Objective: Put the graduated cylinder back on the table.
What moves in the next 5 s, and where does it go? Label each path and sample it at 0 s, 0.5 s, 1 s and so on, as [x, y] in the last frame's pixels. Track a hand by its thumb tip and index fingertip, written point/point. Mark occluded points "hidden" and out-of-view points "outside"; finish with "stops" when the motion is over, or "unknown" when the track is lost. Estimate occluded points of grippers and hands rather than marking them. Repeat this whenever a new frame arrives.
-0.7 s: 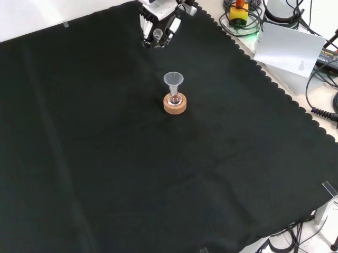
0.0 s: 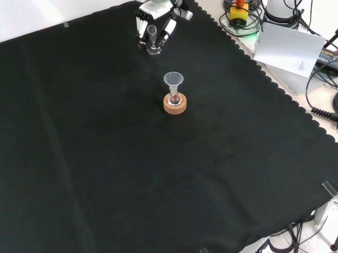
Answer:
clear graduated cylinder: [153, 40] [142, 26] [130, 13] [133, 40] [134, 57] [133, 60] [133, 62] stops
white five-fingered robot hand: [158, 45]/[145, 44] [147, 31]/[133, 28] [135, 17]/[122, 13] [137, 47]/[126, 46] [138, 62]/[126, 61] [136, 65]/[125, 64] [136, 67]/[126, 65] stops

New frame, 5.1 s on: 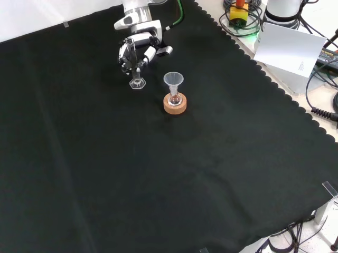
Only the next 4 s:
white five-fingered robot hand: [137, 69]/[128, 65] [138, 69]/[125, 65] [138, 69]/[122, 64] [138, 68]/[118, 62] [139, 64]/[113, 58] [139, 60]/[108, 54] [140, 51]/[104, 45] [145, 39]/[106, 32] [150, 36]/[110, 28]

